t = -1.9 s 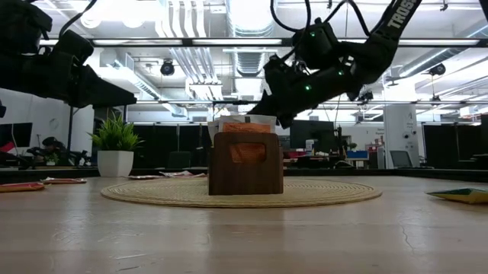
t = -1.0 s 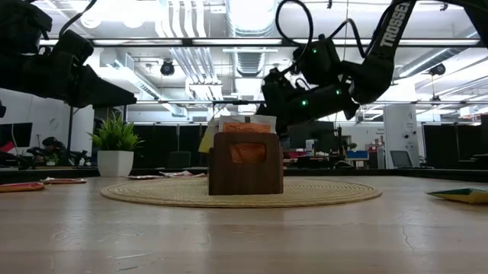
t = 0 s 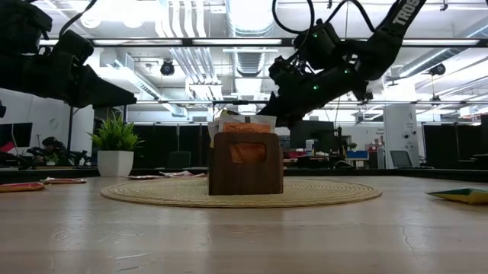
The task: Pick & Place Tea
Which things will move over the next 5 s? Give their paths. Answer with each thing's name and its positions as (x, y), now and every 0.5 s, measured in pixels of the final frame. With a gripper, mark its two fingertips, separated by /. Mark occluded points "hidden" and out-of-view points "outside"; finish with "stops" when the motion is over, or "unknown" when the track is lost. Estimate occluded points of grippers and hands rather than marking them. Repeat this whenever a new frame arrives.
yellow tea packet: (231, 128) (232, 132) (231, 132) (231, 132) (230, 132) (220, 139) (217, 129) (221, 114) (224, 110) (226, 113) (223, 126)
robot's right gripper: (246, 128)/(246, 128) (245, 130)/(245, 130) (245, 130)/(245, 130) (244, 128)/(244, 128) (246, 129)/(246, 129) (240, 155)/(240, 155) (242, 137)/(242, 137) (244, 115)/(244, 115) (247, 113)/(247, 113) stops

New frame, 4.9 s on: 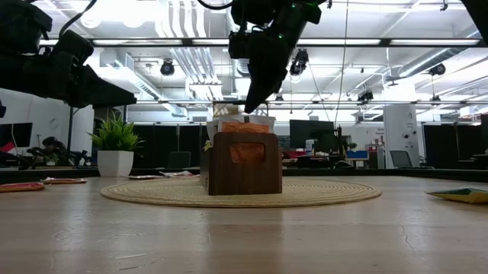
yellow tea packet: (225, 122) (217, 145) (217, 145) (217, 145) hidden hidden hidden hidden hidden (220, 149) (218, 149)
robot's right gripper: (247, 112)/(247, 112) (242, 106)/(240, 109) (216, 112)/(211, 111) (206, 122)/(198, 122) (212, 144)/(203, 143) (219, 146)/(211, 144) (211, 143)/(204, 142) (224, 156)/(217, 155) (229, 155)/(224, 154) (221, 153)/(216, 155) (228, 196)/(224, 193)

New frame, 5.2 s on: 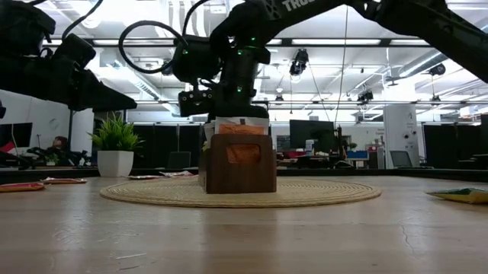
yellow tea packet: (218, 149) hidden hidden hidden hidden hidden (209, 108) hidden hidden hidden hidden
wooden tea box: (238, 164) (222, 164) stops
round woven placemat: (241, 191) (230, 190) stops
robot's right gripper: (225, 192)/(223, 191) (209, 143)/(209, 143) (207, 134)/(207, 134) (217, 123)/(217, 123) (235, 101)/(235, 101) (214, 94)/(214, 94) (215, 119)/(215, 119) (215, 130)/(215, 130) (218, 137)/(219, 137) (210, 137)/(225, 137) (206, 126)/(225, 125)

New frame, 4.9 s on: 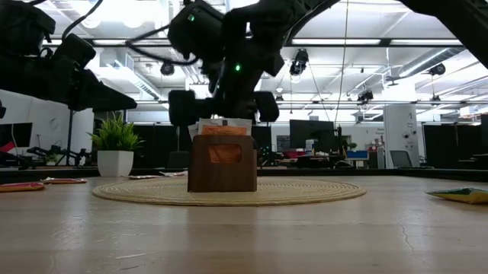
wooden tea box: (223, 164) (223, 164) (227, 164) (235, 164) stops
round woven placemat: (230, 190) (230, 190) (235, 190) (241, 190) stops
robot's right gripper: (206, 132)/(225, 131) (199, 134)/(216, 131) (209, 157)/(223, 154) (219, 158)/(227, 154) (202, 124)/(210, 122) (248, 101)/(257, 97) (301, 53)/(312, 52) (315, 64)/(325, 60) (354, 69)/(365, 68) (272, 38)/(272, 47) (275, 70)/(277, 78)

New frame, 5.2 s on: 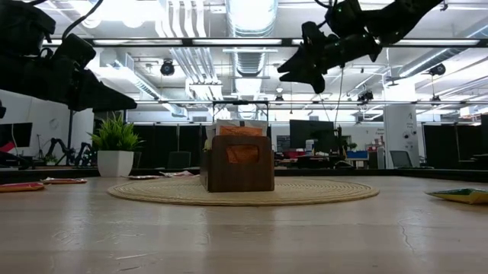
yellow tea packet: (222, 148) (222, 148) (222, 148) (222, 148) (222, 148) (222, 148) (222, 148) (222, 148) (223, 136) (223, 130) (222, 124)
robot's right gripper: (276, 71)/(278, 78) (264, 89)/(266, 97) (247, 107)/(249, 114) (250, 121)/(252, 128) (248, 129)/(250, 135) (237, 133)/(240, 139) (240, 137)/(240, 140) (243, 139)/(243, 139) (240, 125)/(240, 125) (243, 121)/(243, 121) (237, 112)/(237, 112)

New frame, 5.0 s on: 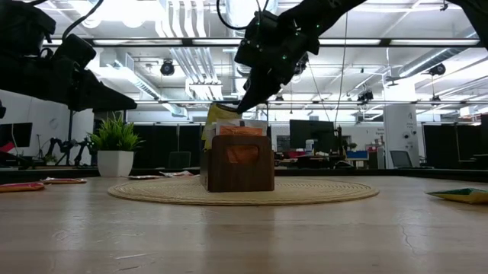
yellow tea packet: (222, 124) (213, 139) (220, 134) (221, 135) (223, 135) (223, 142) (223, 144) (223, 145) (223, 146) (224, 141) (225, 134)
robot's right gripper: (237, 112)/(237, 112) (236, 134)/(236, 134) (241, 134)/(241, 134) (250, 128)/(250, 128) (241, 126)/(241, 126) (240, 123)/(239, 124) (229, 123)/(234, 130) (232, 143)/(238, 149) (236, 145)/(236, 146) (234, 125)/(234, 125) (238, 122)/(238, 122)

